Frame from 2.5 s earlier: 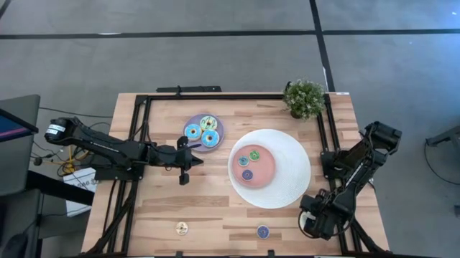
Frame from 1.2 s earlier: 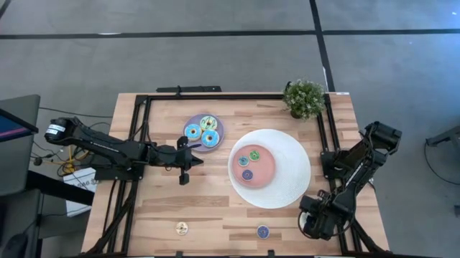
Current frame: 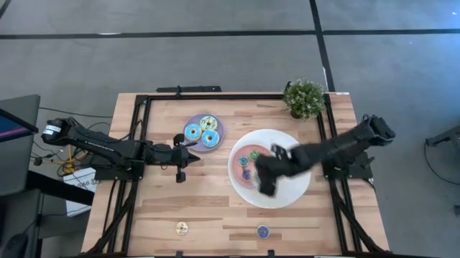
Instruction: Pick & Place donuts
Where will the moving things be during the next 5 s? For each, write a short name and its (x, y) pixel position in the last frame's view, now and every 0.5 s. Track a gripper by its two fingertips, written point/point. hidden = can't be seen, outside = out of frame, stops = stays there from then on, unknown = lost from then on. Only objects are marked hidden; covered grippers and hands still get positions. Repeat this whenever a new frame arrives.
large white donut with sprinkles: (261, 179) (218, 139) (202, 127) stops
robot's left gripper: (200, 159)/(200, 159) (193, 156)/(193, 156) (191, 155)/(191, 155) (191, 154)/(191, 154) (191, 154)/(191, 154) (191, 154)/(191, 154) (191, 154)/(191, 154) (191, 154)/(191, 154) (193, 153)/(193, 153) (206, 172)/(206, 172) (199, 192)/(199, 192)
robot's right gripper: (261, 174)/(263, 169) (220, 133)/(222, 129) (202, 120)/(205, 117) (202, 127)/(206, 121) (203, 127)/(208, 120) (202, 130)/(206, 123) (202, 127)/(206, 120) (220, 135)/(221, 131) (256, 164)/(257, 161) (275, 165)/(276, 161) (277, 168)/(277, 164)

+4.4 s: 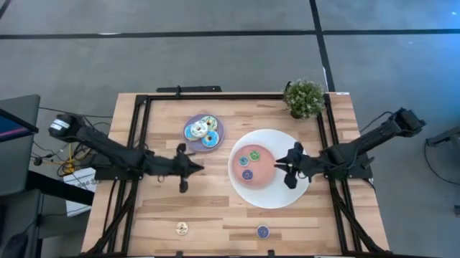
robot's left gripper: (204, 167)/(204, 167) (201, 187)/(201, 187) (192, 200)/(192, 201) (185, 203)/(190, 209) (180, 212)/(187, 219) (180, 221)/(188, 227) (178, 224)/(186, 230) (178, 225)/(186, 231) (179, 225)/(185, 230) (182, 223)/(187, 228) (221, 190)/(225, 196)
robot's right gripper: (274, 165)/(275, 162) (276, 166)/(277, 163) (278, 174)/(279, 171) (280, 179)/(280, 175) (285, 182)/(284, 179) stops

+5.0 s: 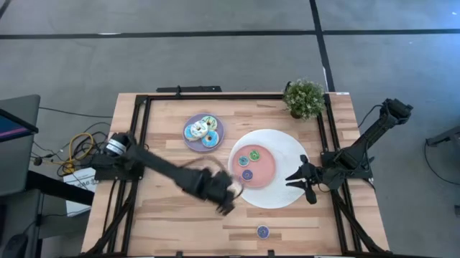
robot's left gripper: (221, 190)/(225, 196) (258, 163)/(262, 168) (259, 164)/(262, 170) (258, 167)/(261, 172) (257, 165)/(261, 173) (263, 152)/(266, 161) (250, 168)/(251, 180) (228, 189)/(228, 199) (216, 188)/(218, 199) (202, 179)/(204, 190) (208, 167)/(210, 177)
robot's right gripper: (286, 184)/(286, 180) (286, 184)/(286, 180) (286, 184)/(286, 180) (287, 185)/(286, 181) (287, 185)/(286, 181) (287, 185)/(286, 181) (286, 184)/(285, 181) (285, 185)/(284, 182) (278, 184)/(278, 178) (267, 209)/(267, 196) (265, 213)/(265, 201)

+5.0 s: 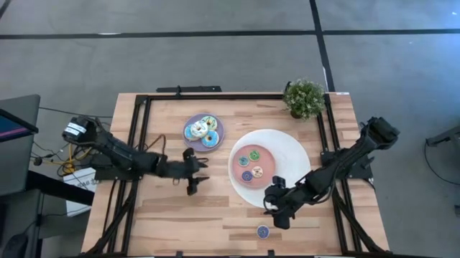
small purple donut: (263, 231) (263, 231) (263, 231) (263, 231) (263, 231) (263, 231) (263, 231) (263, 231) (263, 231) (265, 229) (269, 184)
robot's left gripper: (208, 167)/(210, 177) (196, 157)/(197, 167) (185, 150)/(186, 160) (181, 148)/(181, 159) stops
robot's right gripper: (265, 213)/(265, 201) (267, 211)/(268, 200) (269, 212)/(270, 200) (269, 214)/(270, 202) (269, 219)/(269, 206) (270, 235)/(268, 219) (264, 240)/(263, 225) (262, 240)/(261, 224) (262, 239)/(261, 226) (264, 234)/(263, 224) (264, 185)/(266, 176)

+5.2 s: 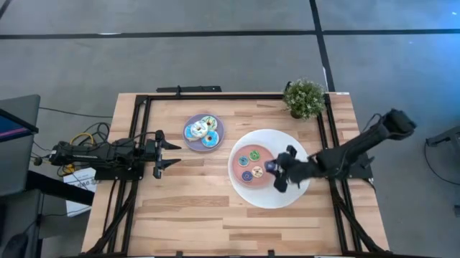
small purple donut: (270, 166) (268, 164) (267, 162) (266, 160) (270, 156) (269, 157) (268, 159) stops
robot's right gripper: (267, 171)/(270, 163) (262, 163)/(265, 157) (261, 164)/(265, 156) (262, 164)/(266, 156) (266, 159)/(270, 150) (261, 163)/(266, 155) (260, 162)/(266, 153) (263, 159)/(270, 148) (276, 165)/(278, 158) (277, 158)/(277, 158) (285, 149)/(285, 149)

